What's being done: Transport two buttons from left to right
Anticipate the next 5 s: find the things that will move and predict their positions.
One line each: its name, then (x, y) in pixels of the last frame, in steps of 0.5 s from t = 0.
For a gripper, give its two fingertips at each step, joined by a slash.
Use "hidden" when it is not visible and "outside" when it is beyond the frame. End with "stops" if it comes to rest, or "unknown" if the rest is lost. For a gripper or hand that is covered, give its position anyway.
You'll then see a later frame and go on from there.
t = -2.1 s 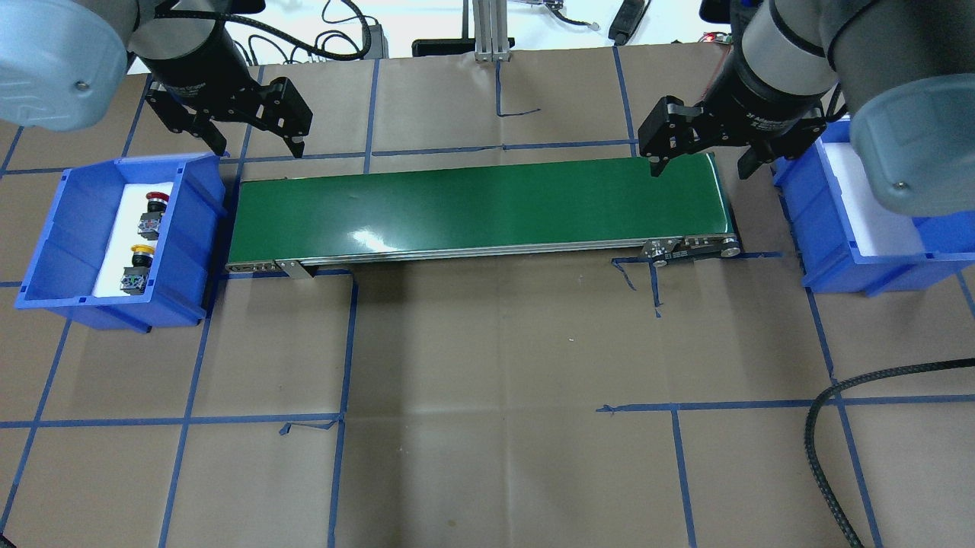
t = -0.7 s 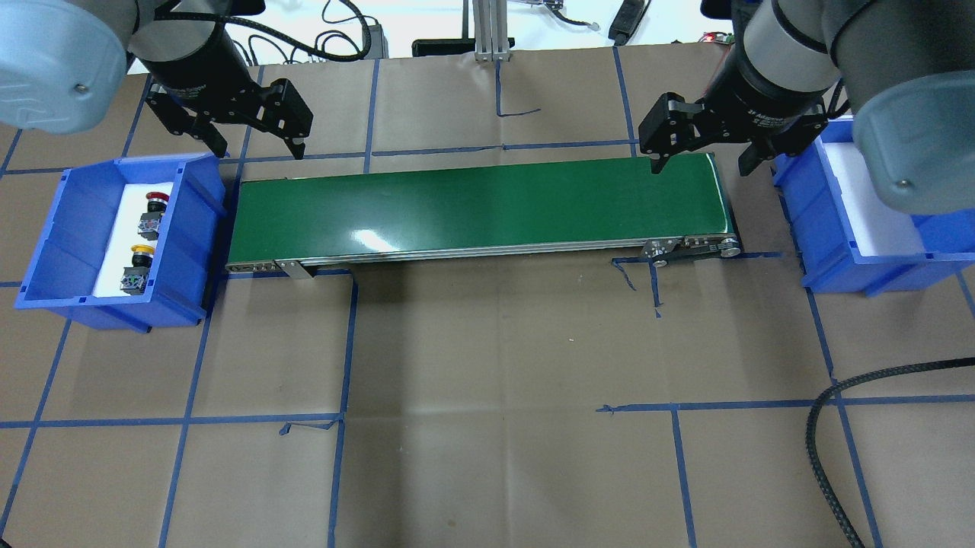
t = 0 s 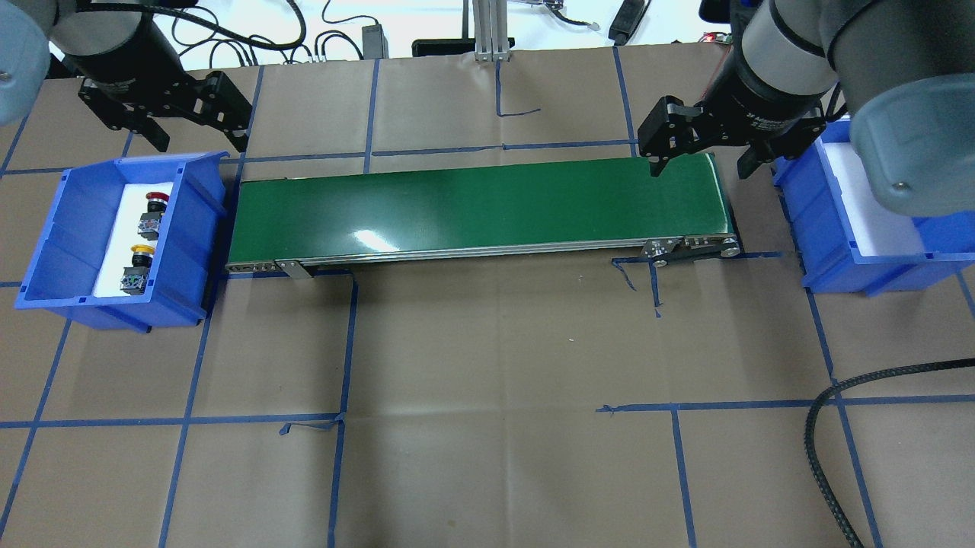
yellow-capped push button: (137, 269) (137, 269) (137, 269) (137, 269) (137, 269) (137, 269) (137, 269) (137, 269) (136, 269) (115, 250) (81, 221)
robot's left gripper: (168, 146)/(240, 145) (40, 166)/(111, 160) outside/(46, 197) (34, 224)/(93, 219) (71, 234)/(126, 231) (101, 255)/(153, 253) (114, 266)/(164, 264) (119, 273)/(167, 271) (125, 271)/(157, 270) (111, 254)/(134, 254) (72, 223)/(97, 222)

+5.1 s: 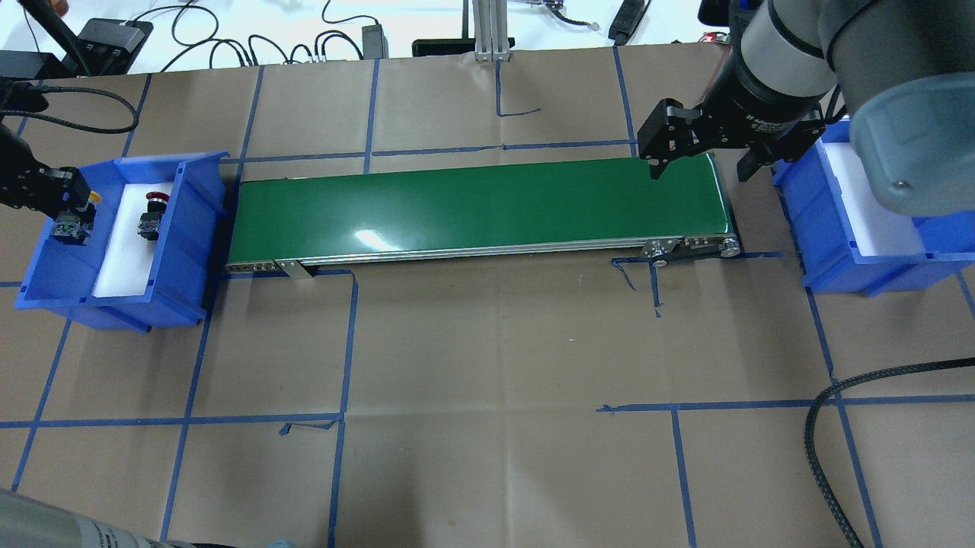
yellow-capped push button: (76, 218) (121, 181) (210, 179) (283, 186) (301, 192) (319, 197) (335, 201) (346, 200) (357, 199) (369, 199) (381, 198)
robot's left gripper: (69, 219)/(94, 218) (104, 179)/(130, 178) (216, 170)/(242, 167) (279, 191)/(304, 188) (303, 202)/(326, 200) (287, 191)/(333, 187) (248, 150)/(307, 144) (209, 132)/(270, 127) (133, 140)/(193, 136) (101, 153)/(157, 151) (93, 173)/(146, 172)

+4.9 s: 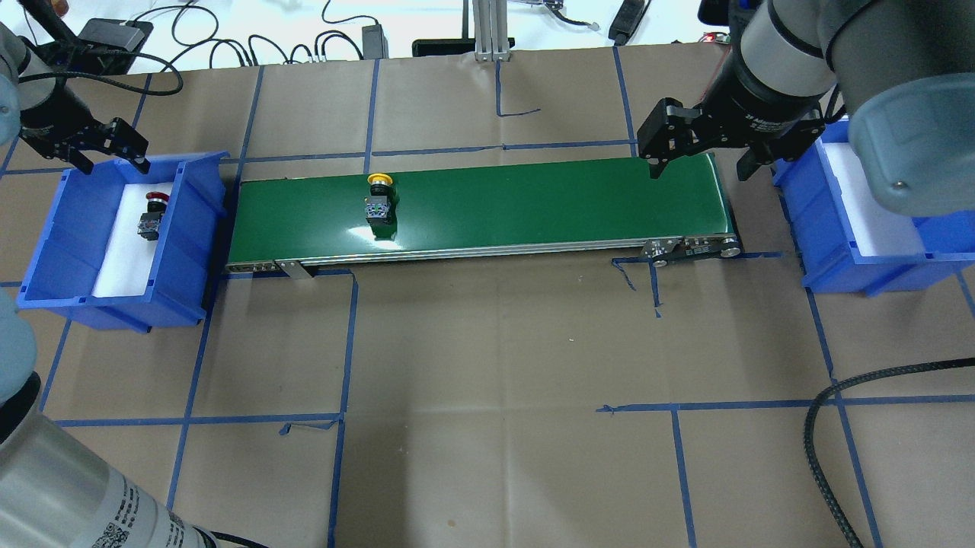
yellow-capped push button: (379, 198) (390, 197) (401, 197) (412, 196) (423, 195) (434, 195) (444, 194) (454, 193) (464, 193) (475, 192) (485, 192)
red-capped push button: (152, 215) (152, 215) (152, 215) (152, 215) (146, 207) (111, 182) (105, 165) (125, 156) (199, 148) (247, 173) (271, 199)
robot's left gripper: (93, 170)/(146, 169) (110, 189)/(161, 188) (128, 210)/(176, 208) (134, 217)/(179, 216) (142, 211)/(163, 210) (102, 180)/(124, 179) (74, 165)/(99, 164) (107, 154)/(132, 155) (188, 143)/(212, 146) (241, 171)/(265, 172) (264, 198)/(286, 199)

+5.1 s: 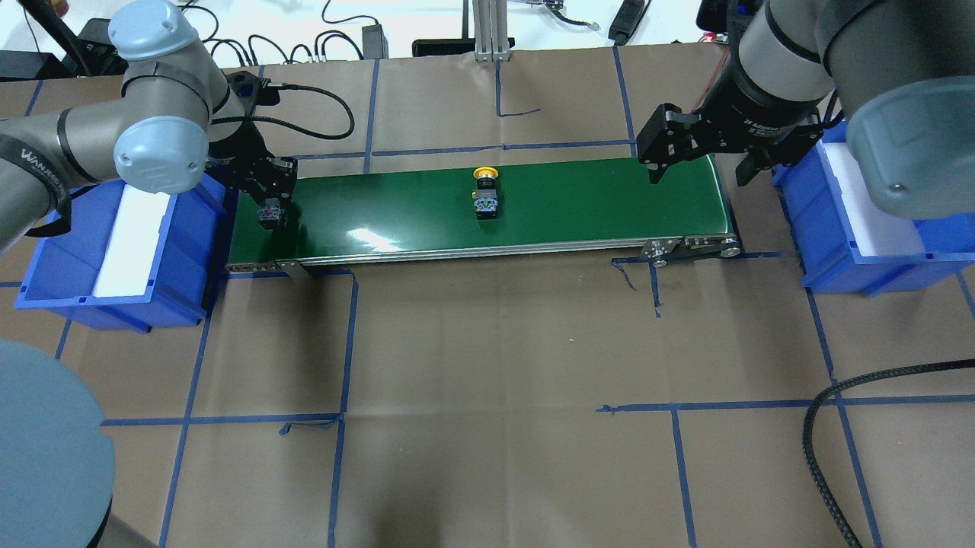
yellow-capped push button: (486, 192) (495, 191) (508, 189) (519, 189) (531, 189) (543, 188) (555, 187) (567, 186) (579, 186) (593, 185) (606, 184)
red-capped push button: (273, 202) (273, 205) (284, 205) (296, 205) (308, 204) (320, 203) (332, 202) (344, 201) (357, 201) (368, 200) (381, 199)
robot's left gripper: (265, 200)/(287, 201) (267, 205)/(288, 206) (248, 189)/(292, 191) (218, 148)/(276, 149) (239, 132)/(304, 134) (242, 180)/(309, 183) (234, 180)/(303, 183) stops
robot's right gripper: (656, 175)/(736, 178) (656, 175)/(736, 178) (656, 175)/(735, 178) (653, 180)/(730, 183) (642, 192)/(714, 194) (636, 180)/(705, 183) (630, 169)/(696, 172) (626, 163)/(690, 166) (625, 166)/(688, 169) (618, 171)/(678, 174) (612, 174)/(669, 177)

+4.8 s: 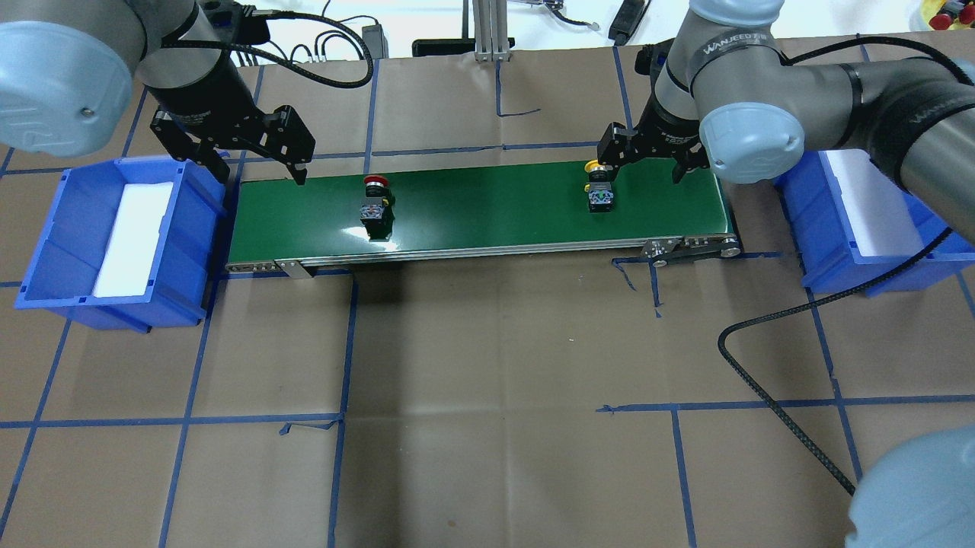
yellow-capped push button: (600, 184) (613, 184) (626, 183) (638, 182) (688, 145) (762, 135) (856, 148) (903, 177) (885, 215) (873, 228) (869, 230)
red-capped push button: (375, 199) (388, 198) (401, 198) (413, 198) (424, 197) (437, 196) (450, 194) (463, 193) (476, 192) (489, 192) (502, 191)
robot's right gripper: (615, 174)/(673, 177) (610, 171)/(666, 174) (606, 181)/(660, 183) (617, 191)/(653, 192) (647, 172)/(672, 173) (778, 105)/(806, 104) (897, 131)/(924, 127) (893, 190)/(918, 188) (871, 226)/(895, 224) (856, 240)/(879, 239) (848, 239)/(885, 237)

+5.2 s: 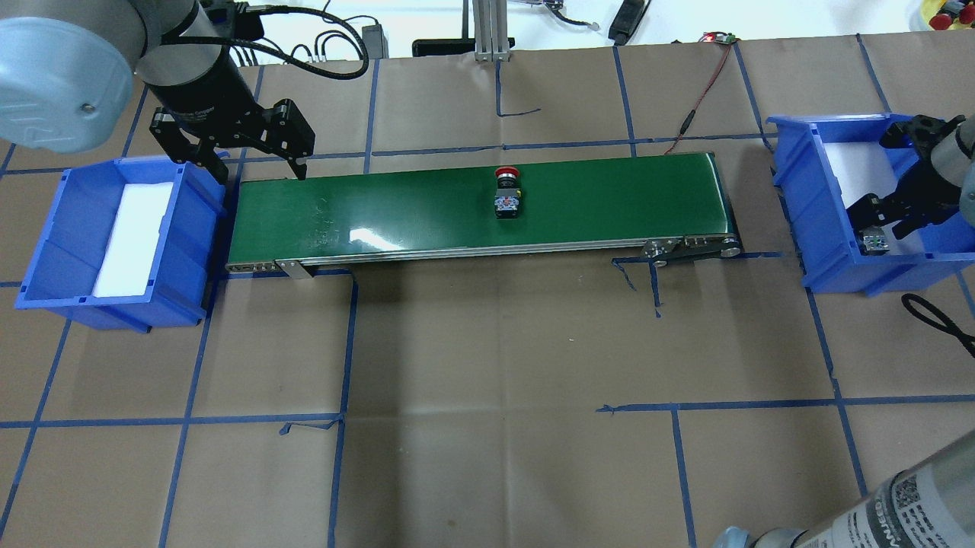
red-capped push button: (507, 190) (521, 190) (535, 189) (549, 189) (562, 187) (576, 187) (589, 186) (602, 185) (614, 184) (627, 184) (640, 184)
robot's right gripper: (845, 235)/(896, 232) (857, 218)/(911, 214) (879, 163)/(944, 158) (786, 129)/(855, 129) (663, 145)/(728, 147) (629, 164)/(691, 164) (623, 165)/(682, 166) (618, 174)/(676, 175) (616, 181)/(672, 181) (613, 186)/(667, 186) (620, 193)/(661, 194)

